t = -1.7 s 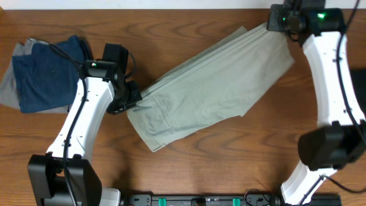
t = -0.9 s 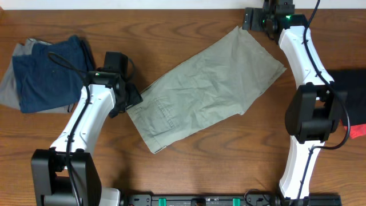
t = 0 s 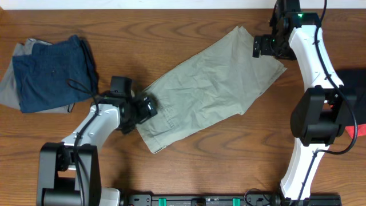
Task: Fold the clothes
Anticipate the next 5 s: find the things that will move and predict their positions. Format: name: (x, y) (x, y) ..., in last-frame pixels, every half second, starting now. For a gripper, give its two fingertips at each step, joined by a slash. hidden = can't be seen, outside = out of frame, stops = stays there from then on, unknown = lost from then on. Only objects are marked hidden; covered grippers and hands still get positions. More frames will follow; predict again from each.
khaki shorts: (206, 90) (197, 88) (188, 86) (181, 85) (183, 84) (185, 84) (190, 85) (199, 86) (207, 88) (212, 88) (216, 88)
robot's left gripper: (137, 124)/(157, 111) (152, 119)/(153, 119) (135, 98)/(136, 98) (137, 78)/(138, 78) (142, 73)/(142, 73) (142, 71)/(142, 70) (172, 58)/(173, 57) (211, 60)/(212, 60) (218, 68)/(225, 63) (200, 46)/(205, 42) (172, 65)/(188, 62)
robot's right gripper: (255, 54)/(282, 57) (258, 61)/(276, 62) (224, 72)/(224, 72) (174, 116)/(174, 116) (189, 95)/(189, 95) (236, 82)/(236, 82) (236, 94)/(236, 94) (228, 103)/(228, 103) (234, 110)/(238, 110) (259, 66)/(264, 67) (231, 93)/(234, 93)

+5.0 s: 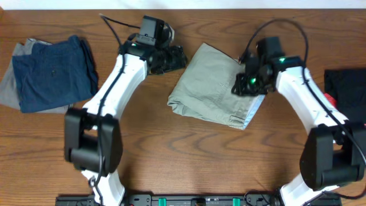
khaki shorts: (216, 88) (218, 87) (222, 88) (225, 88) (211, 87) (224, 80) (262, 65) (331, 68) (347, 88) (347, 93) (347, 93)
robot's left gripper: (172, 65)/(188, 62) (172, 80)/(191, 77) (177, 91)/(193, 89) (177, 91)/(193, 89) (177, 92)/(192, 90) (176, 92)/(192, 90) (171, 91)/(187, 89) (170, 96)/(185, 93) (169, 97)/(185, 94) (169, 97)/(185, 94) (131, 86)/(150, 84)
robot's right gripper: (231, 93)/(234, 93) (233, 119)/(239, 120) (251, 103)/(270, 109) (261, 101)/(282, 106) (232, 94)/(246, 94) (235, 90)/(235, 90) (287, 52)/(287, 52) outside outside outside (317, 80)/(330, 87)

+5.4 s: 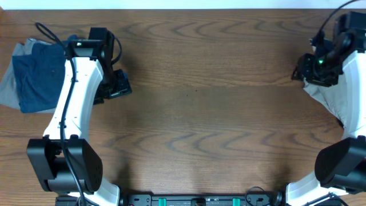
robot's left gripper: (105, 101)/(125, 95) (99, 105)/(120, 98) (88, 119)/(119, 107) stops
robot's right gripper: (291, 75)/(306, 79) (285, 97)/(306, 100) (280, 128)/(312, 133) (279, 132)/(311, 138) (283, 131)/(318, 133) (276, 121)/(312, 117) (267, 116)/(299, 111) (261, 118)/(293, 111) stops

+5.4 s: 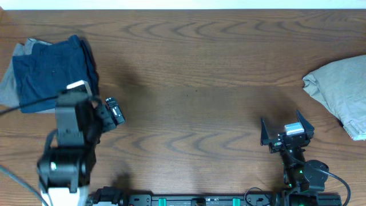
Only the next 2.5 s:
robot's left gripper: (83, 112)/(114, 101) (91, 121)/(119, 113) stops

